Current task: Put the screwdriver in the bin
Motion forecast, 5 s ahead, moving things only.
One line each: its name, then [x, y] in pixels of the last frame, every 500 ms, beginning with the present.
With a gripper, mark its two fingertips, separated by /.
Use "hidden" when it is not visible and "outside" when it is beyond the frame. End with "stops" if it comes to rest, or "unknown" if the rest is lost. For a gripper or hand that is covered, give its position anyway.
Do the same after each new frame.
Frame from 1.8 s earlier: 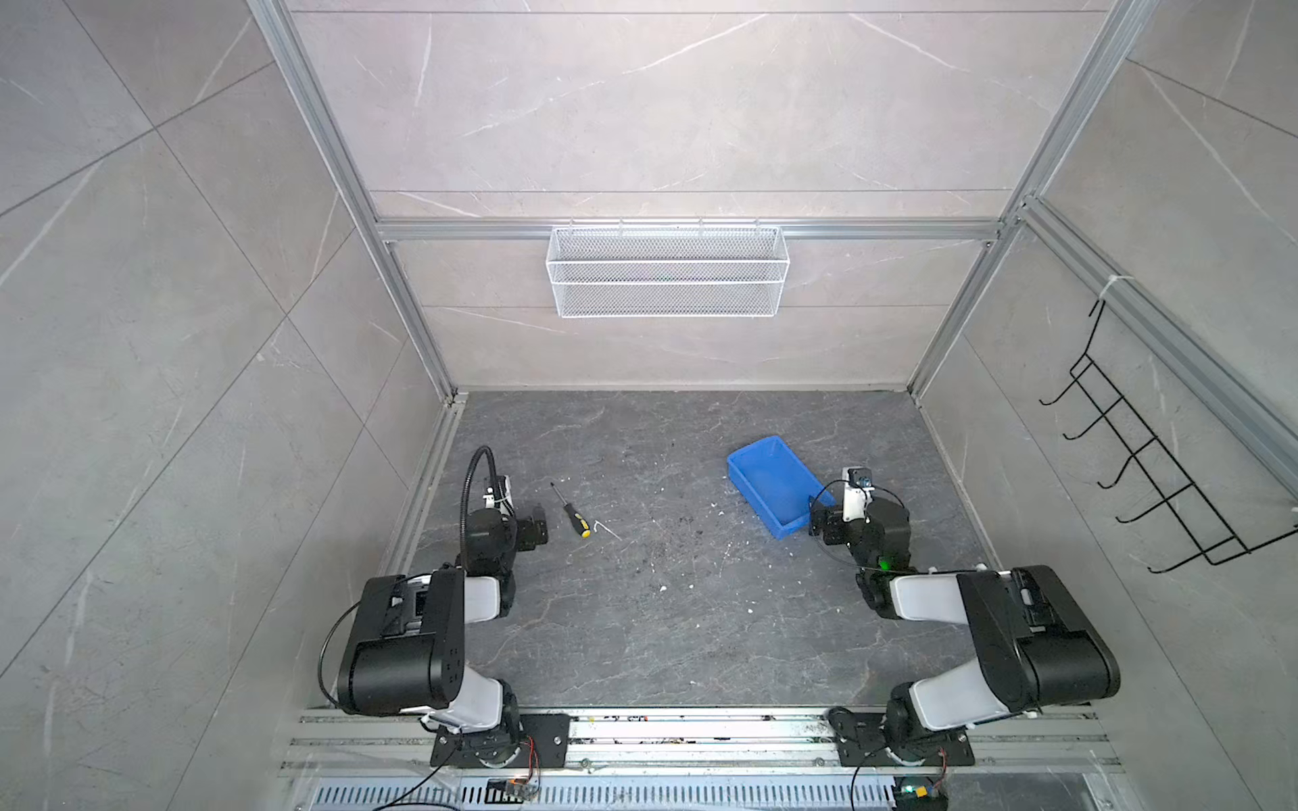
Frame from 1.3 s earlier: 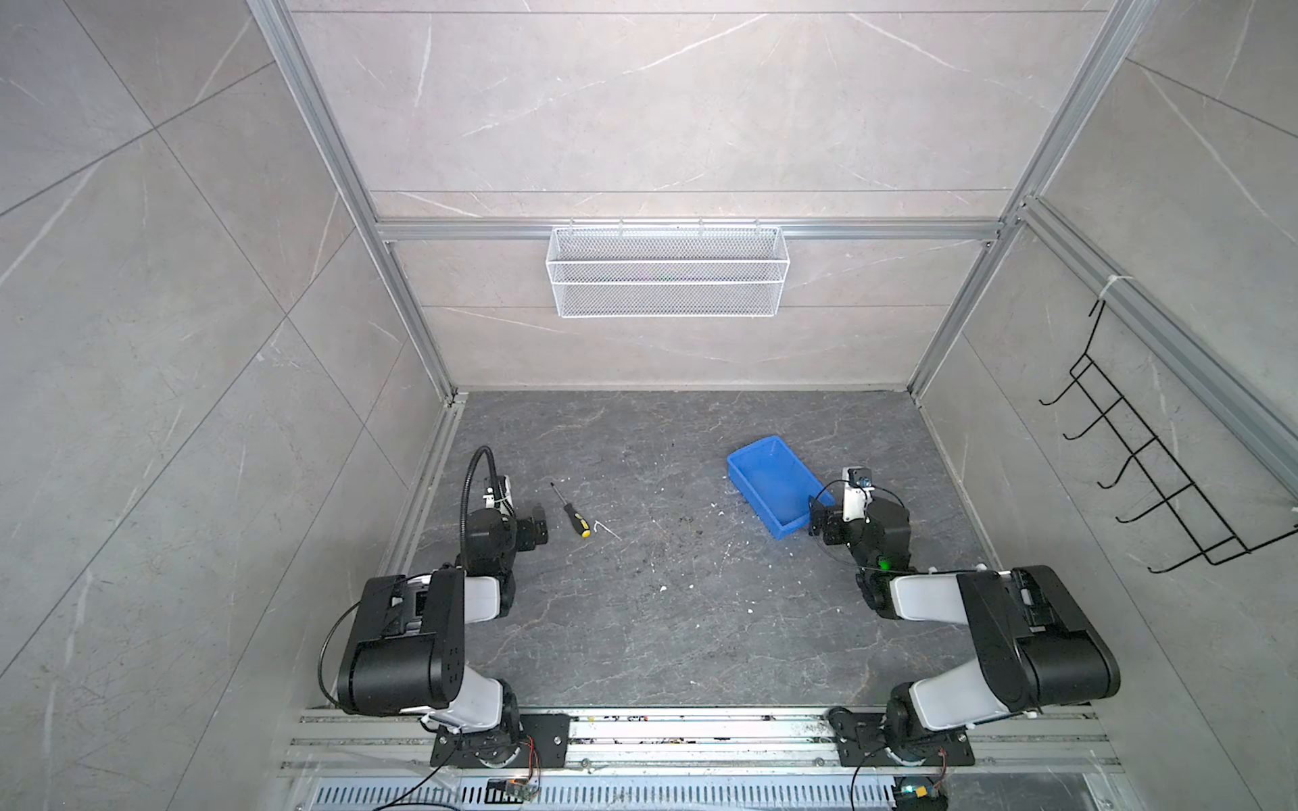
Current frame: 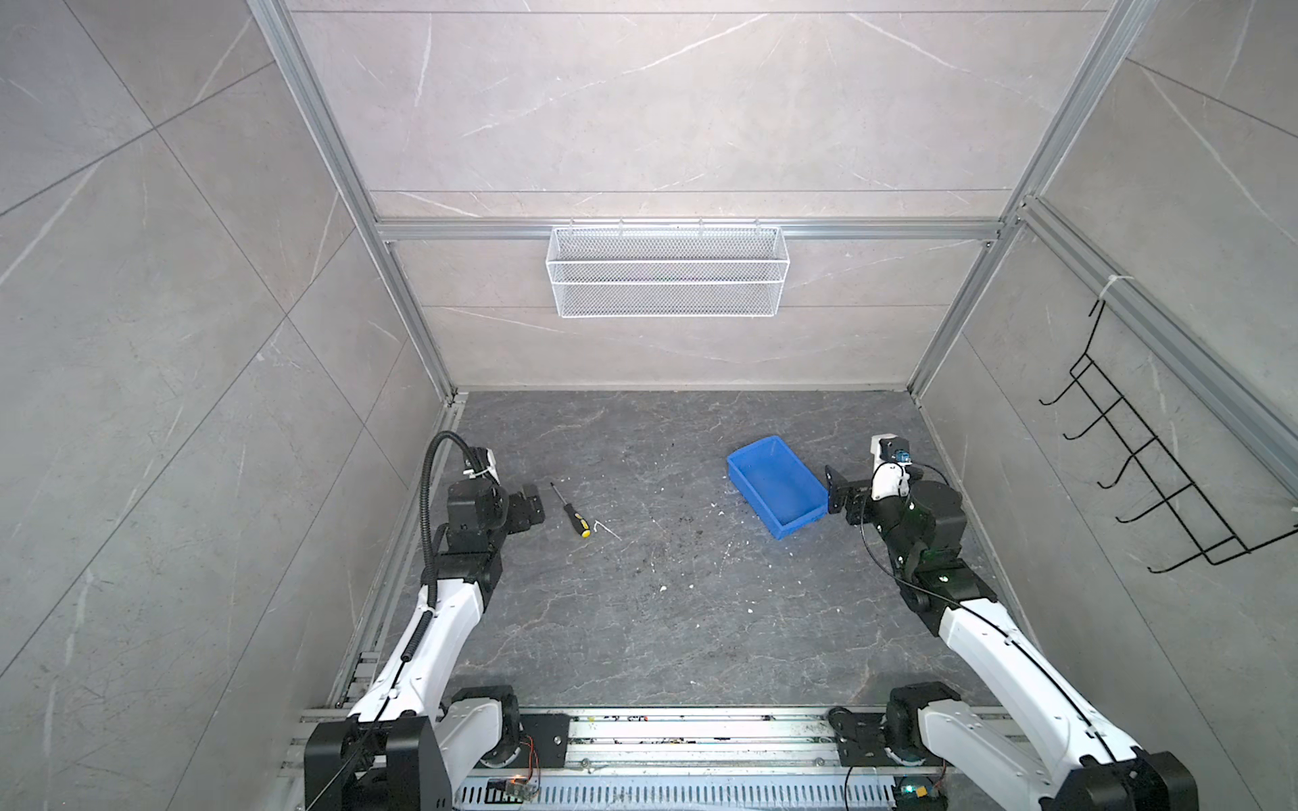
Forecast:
black and yellow screwdriver: [572, 513] [572, 513] [572, 513] [572, 513] [572, 513] [568, 514] [563, 516] [562, 517] [568, 507] [603, 445] [641, 412]
robot's left gripper: [479, 495]/[530, 483] [491, 500]/[539, 480] [510, 508]/[553, 481] [537, 513]/[577, 489] [544, 518]/[576, 501] [551, 521]/[574, 508] [562, 514]/[563, 513] [561, 514]/[564, 512] [563, 501]/[567, 499] [593, 435]/[596, 433] [655, 397]/[658, 396]
robot's right gripper: [827, 468]/[881, 460] [756, 486]/[801, 453] [681, 526]/[713, 477] [658, 548]/[685, 496] [658, 548]/[686, 496] [657, 549]/[685, 498] [657, 550]/[685, 498] [658, 551]/[685, 499] [656, 541]/[686, 491] [673, 505]/[712, 464] [711, 461]/[745, 440]

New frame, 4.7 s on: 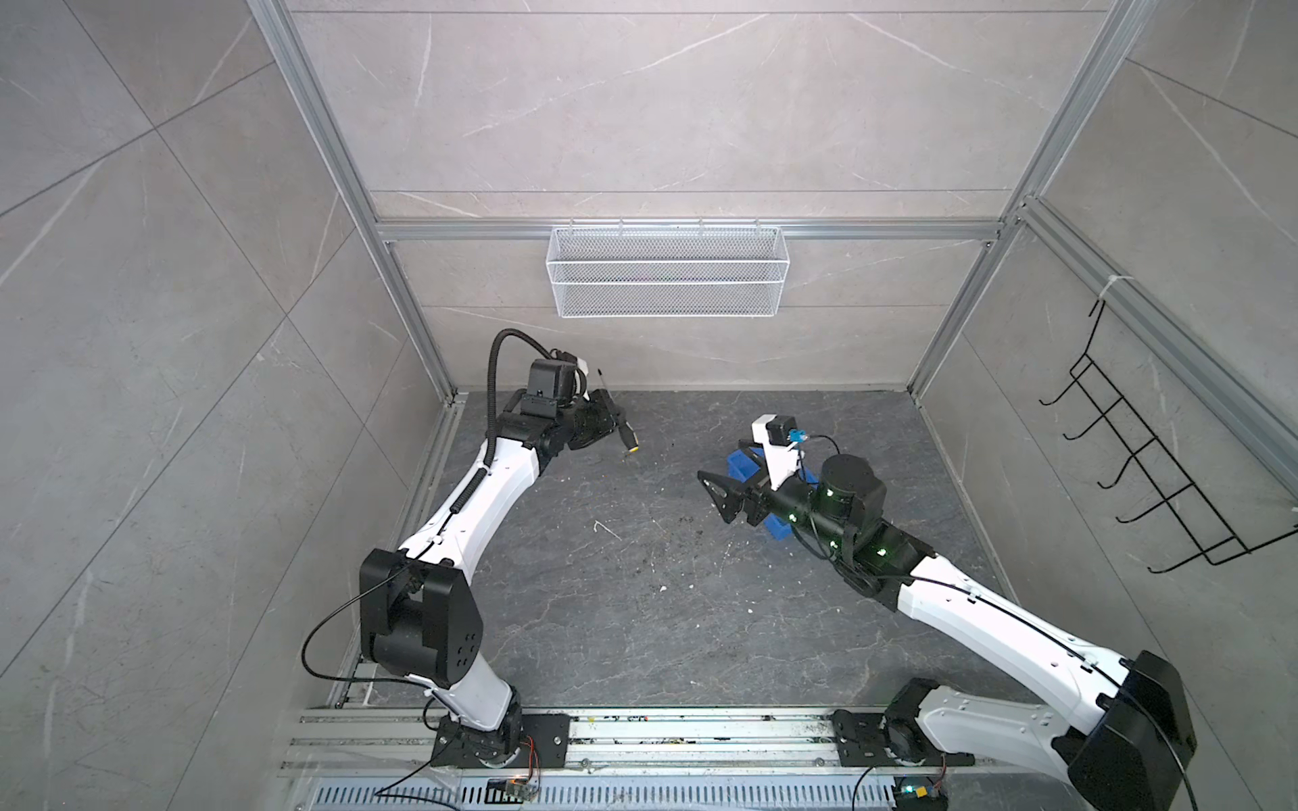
black and yellow screwdriver: [619, 416] [661, 408] [704, 401] [724, 397] [722, 399] [737, 409] [767, 440] [774, 462] [775, 480] [772, 490] [771, 493]
robot's left gripper: [620, 410]/[623, 408] [683, 399]/[685, 399] [721, 403]/[722, 404] [724, 402]/[726, 402] [717, 402]/[729, 409] [680, 409]/[710, 451] [706, 451]/[731, 505] [708, 477]/[734, 526] stops
robot's right gripper: [699, 474]/[737, 444] [713, 453]/[741, 439] [713, 438]/[727, 433] [716, 432]/[719, 430] [716, 434]/[720, 432] [735, 441]/[742, 437] [773, 465]/[783, 461] [785, 497]/[795, 492] [783, 506]/[792, 501] [779, 509]/[788, 504] [773, 496]/[801, 480]

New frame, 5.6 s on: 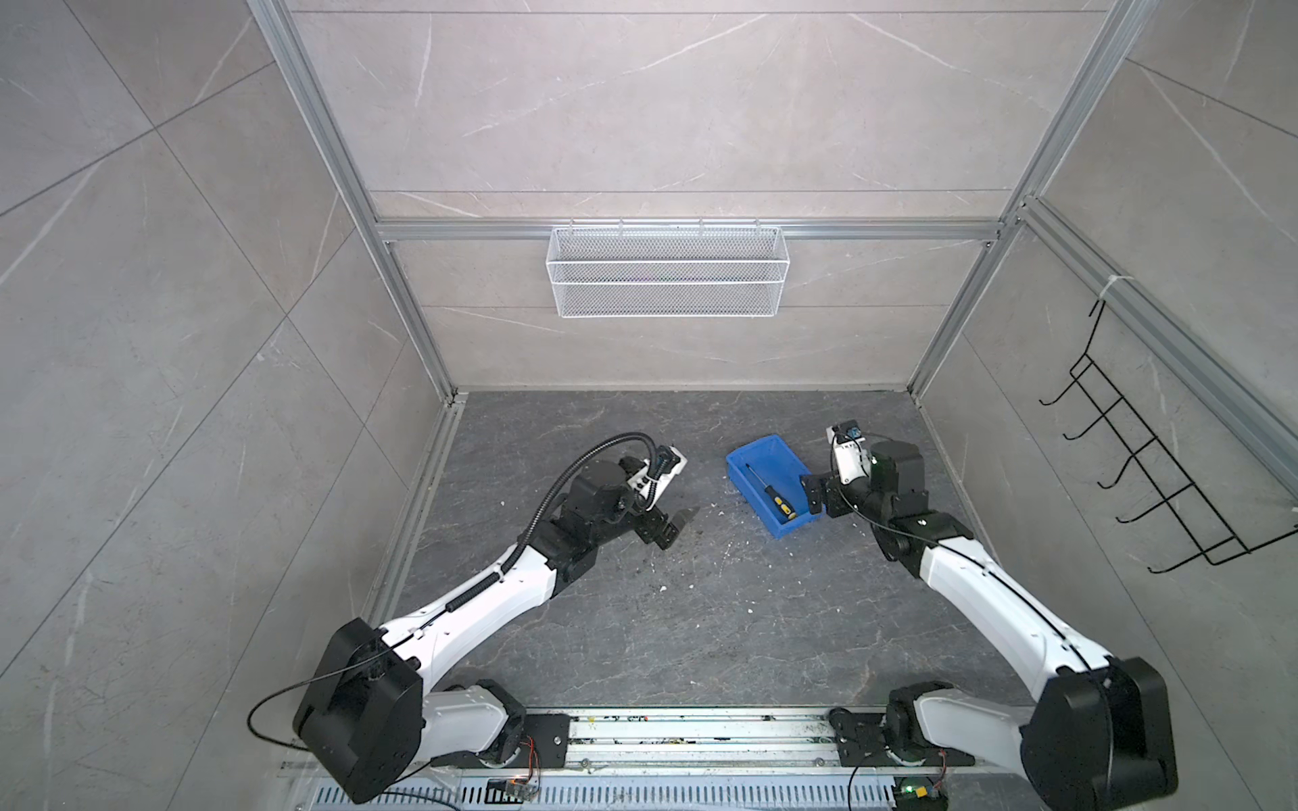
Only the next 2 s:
robot's left gripper: [657, 465]/[694, 503] [541, 481]/[590, 491] [483, 519]/[533, 515] stops
robot's right gripper: [801, 478]/[849, 463] [834, 497]/[886, 497] [825, 503]/[874, 506] [819, 497]/[866, 497] [816, 500]/[863, 500]

